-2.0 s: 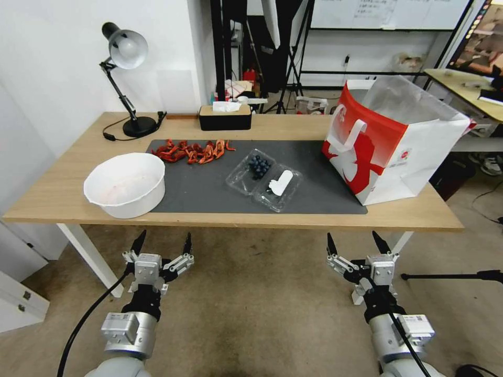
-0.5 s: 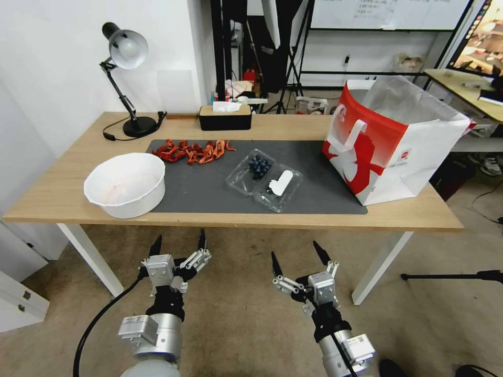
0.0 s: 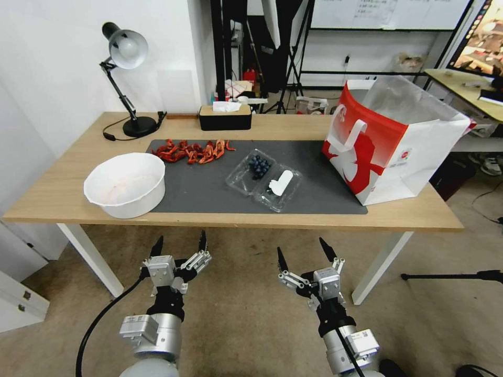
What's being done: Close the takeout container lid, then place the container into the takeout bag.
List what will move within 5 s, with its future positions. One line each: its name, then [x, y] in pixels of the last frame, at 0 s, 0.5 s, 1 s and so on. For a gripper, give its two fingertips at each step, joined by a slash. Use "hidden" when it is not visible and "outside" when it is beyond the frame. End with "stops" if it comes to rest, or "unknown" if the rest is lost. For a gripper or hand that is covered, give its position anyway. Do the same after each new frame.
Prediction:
robot's right gripper: [319, 240]/[279, 249] [323, 237]/[283, 244] [313, 210]/[276, 213] [264, 202]/[234, 201] [259, 203]/[230, 196] [260, 203]/[232, 195] [259, 205]/[232, 196] [266, 203]/[239, 193] [274, 199]/[249, 188] [279, 196]/[253, 184] [283, 193]/[258, 181]

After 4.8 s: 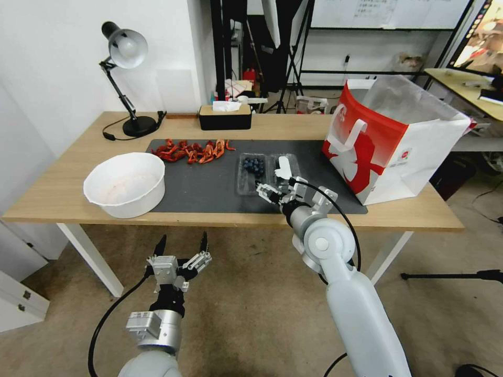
robot's right gripper: [282, 194]/[256, 182] [284, 194]/[259, 181] [304, 192]/[274, 187] [344, 201]/[303, 204] [348, 242]/[307, 242] [345, 241]/[304, 241] [333, 236]/[295, 236] [307, 209]/[277, 204] [284, 205]/[270, 182] [281, 198]/[271, 172] [281, 199]/[272, 173]

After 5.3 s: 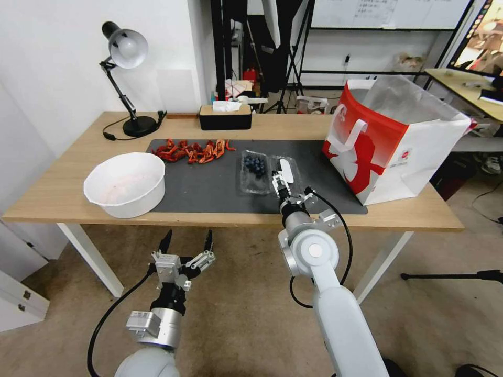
clear plastic takeout container with blueberries: [271, 174] [271, 174] [271, 173] [271, 173] [272, 171] [273, 167] [270, 167] [267, 167] [264, 167] [260, 167] [256, 167]
robot's right gripper: [282, 198]/[273, 172] [282, 198]/[274, 172] [282, 197]/[275, 171] [283, 194]/[275, 167] [288, 186]/[280, 160] [295, 174]/[278, 153] [299, 163]/[277, 148] [292, 157]/[268, 148] [285, 155]/[262, 149] [275, 154]/[253, 152] [265, 162]/[244, 168]

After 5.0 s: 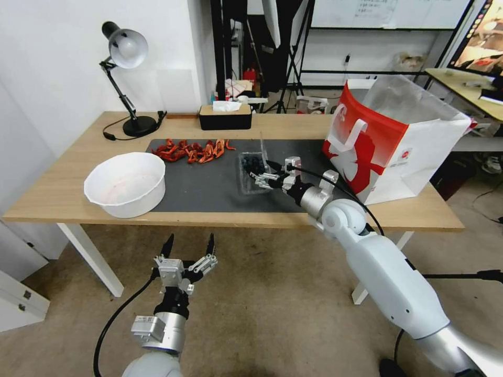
robot's left gripper: [175, 235]/[212, 234] [175, 235]/[213, 234] [177, 236]/[214, 235] [177, 237]/[215, 236] [178, 237]/[216, 237] [179, 238]/[217, 238] [179, 238]/[217, 238] [178, 233]/[216, 232] [182, 210]/[213, 203] [203, 188]/[224, 173] [222, 171]/[240, 153]
robot's right gripper: [265, 162]/[244, 168] [258, 167]/[238, 177] [255, 170]/[238, 179] [254, 168]/[237, 172] [255, 166]/[239, 161] [253, 167]/[239, 160] [251, 169]/[243, 166] [249, 172]/[249, 172] [251, 174]/[251, 174] [253, 176]/[253, 176] [255, 176]/[255, 176]

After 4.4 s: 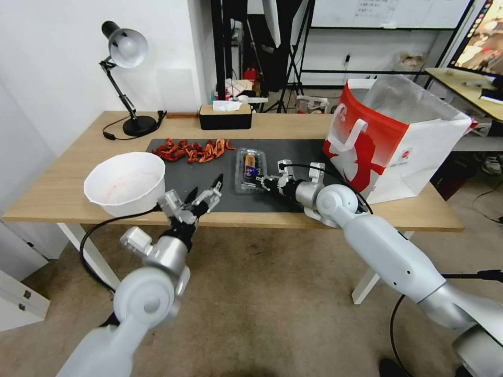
robot's left gripper: [198, 188]/[222, 176] [218, 172]/[236, 155] [232, 169]/[250, 153] [227, 170]/[247, 155] [228, 172]/[249, 157] [229, 173]/[250, 159] [232, 176]/[254, 162] [237, 176]/[253, 165] [244, 173]/[248, 170] [247, 169]/[247, 169] [238, 172]/[238, 171]
robot's right gripper: [252, 176]/[252, 176] [255, 176]/[255, 176] [255, 177]/[255, 177] [255, 176]/[255, 176] [255, 176]/[255, 176] [256, 177]/[255, 177] [256, 177]/[256, 177] [257, 178]/[257, 178] [257, 178]/[257, 178] [262, 172]/[262, 172] [290, 175]/[289, 175]

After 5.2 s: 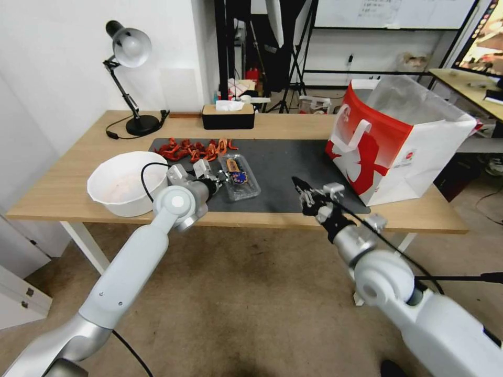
clear plastic takeout container with blueberries: [240, 177] [241, 176] [242, 174] [245, 168] [261, 137] [294, 85] [347, 54] [400, 37] [406, 62] [406, 75] hidden
robot's left gripper: [232, 174]/[232, 173] [232, 173]/[232, 173] [233, 172]/[233, 172] [236, 168]/[237, 168] [251, 139]/[251, 139] [285, 78]/[285, 78] [340, 45]/[341, 45] [393, 23]/[393, 23] [401, 53]/[401, 53] [392, 55]/[407, 63] [393, 52]/[429, 69]
robot's right gripper: [296, 180]/[296, 180] [318, 212]/[317, 212] [327, 229]/[308, 229] [336, 234]/[301, 235] [335, 235]/[299, 237] [332, 235]/[296, 238] [332, 236]/[296, 238] stops

